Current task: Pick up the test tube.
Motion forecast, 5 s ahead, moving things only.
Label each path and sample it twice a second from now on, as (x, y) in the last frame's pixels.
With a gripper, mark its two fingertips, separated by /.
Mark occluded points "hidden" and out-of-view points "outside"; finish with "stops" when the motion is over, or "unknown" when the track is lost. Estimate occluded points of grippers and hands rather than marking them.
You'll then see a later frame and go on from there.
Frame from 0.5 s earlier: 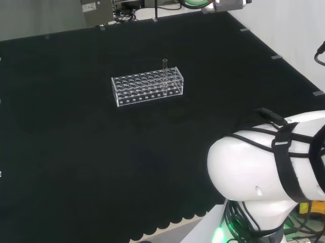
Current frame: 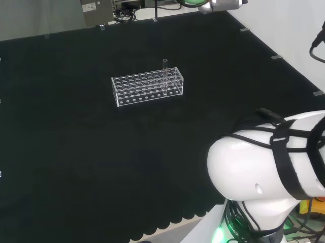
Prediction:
robot gripper: outside outside outside (155, 8)/(158, 0) (155, 21)/(157, 5) (156, 36)/(158, 18) (157, 46)/(159, 28) (158, 56)/(159, 37) (159, 65)/(160, 46) (160, 73)/(161, 54) (160, 77)/(160, 59)

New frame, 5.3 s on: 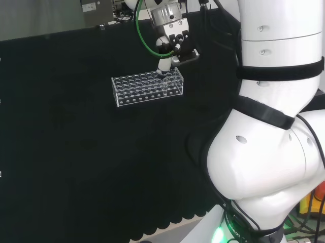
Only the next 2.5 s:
clear glass test tube: (165, 77) (165, 77) (163, 77) (162, 74) (162, 67) (164, 56)
robot gripper: (160, 77)/(160, 61) (161, 72)/(160, 65) (160, 71)/(160, 64) (159, 69)/(159, 63) (159, 62)/(159, 56) (160, 51)/(160, 45)

